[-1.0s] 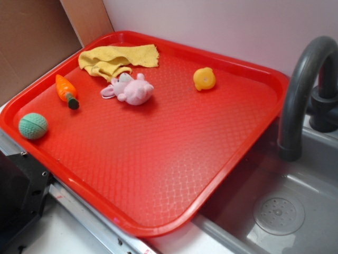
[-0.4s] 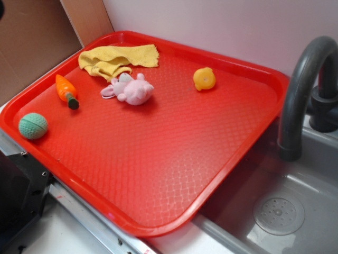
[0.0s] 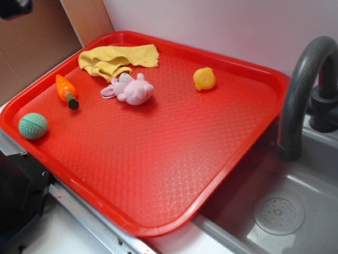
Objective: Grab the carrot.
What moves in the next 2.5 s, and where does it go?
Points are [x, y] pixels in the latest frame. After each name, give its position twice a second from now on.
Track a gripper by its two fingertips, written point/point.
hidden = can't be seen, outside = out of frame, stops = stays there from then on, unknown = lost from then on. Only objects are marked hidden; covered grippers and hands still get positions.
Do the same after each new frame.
black robot gripper: outside [21, 56]/[60, 35] [42, 84]/[76, 65] [53, 102]/[84, 85] [61, 105]/[87, 89] [55, 106]/[81, 94]

